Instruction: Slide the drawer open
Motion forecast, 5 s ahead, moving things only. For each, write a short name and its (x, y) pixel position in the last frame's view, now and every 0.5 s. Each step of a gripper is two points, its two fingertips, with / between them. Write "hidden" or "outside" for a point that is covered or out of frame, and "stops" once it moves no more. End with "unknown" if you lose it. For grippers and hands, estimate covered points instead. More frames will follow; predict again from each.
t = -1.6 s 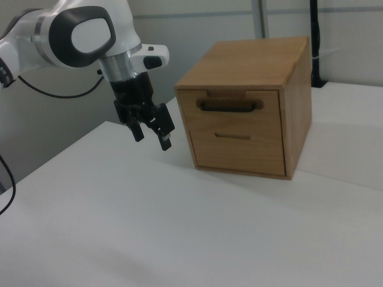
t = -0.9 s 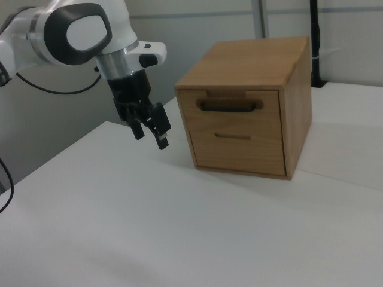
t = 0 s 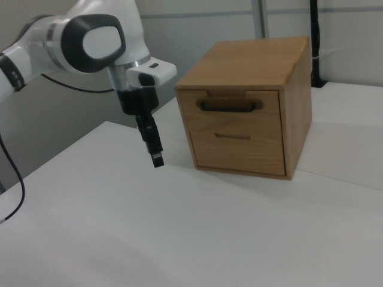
gripper: (163, 167)/(157, 153) (198, 153)/(187, 136) (194, 149)/(183, 132) (170, 138)/(160, 122) (126, 139)/(118, 120) (127, 157)/(122, 128) (161, 151)/(164, 117) (196, 141)/(202, 108) (217, 130)/(219, 99) (222, 130)/(221, 103) (219, 121)/(219, 107)

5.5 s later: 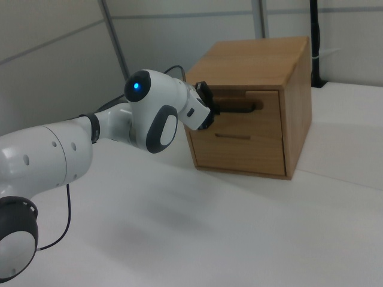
wooden drawer with black handle: (230, 113) (227, 118) (224, 123) (224, 124) (224, 124) (223, 124) (221, 128) (217, 134) (214, 139) stops
gripper: (220, 114)/(219, 108) (215, 122)/(215, 117) (196, 133)/(197, 128) (193, 135)/(195, 125) (207, 133)/(208, 108) (212, 137)/(212, 119) (214, 135)/(214, 129) (202, 152)/(203, 147) (198, 159)/(199, 155) (200, 150)/(200, 142) (184, 149)/(176, 133)

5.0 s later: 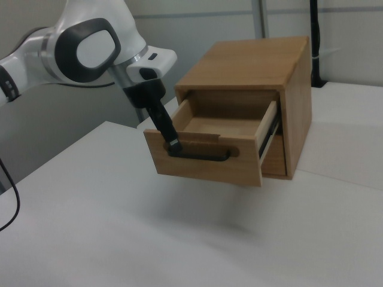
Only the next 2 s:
gripper: (183, 150)/(174, 134) (166, 153)/(145, 143) (166, 152)/(137, 148) (159, 152)/(130, 147) (167, 163)/(139, 157)

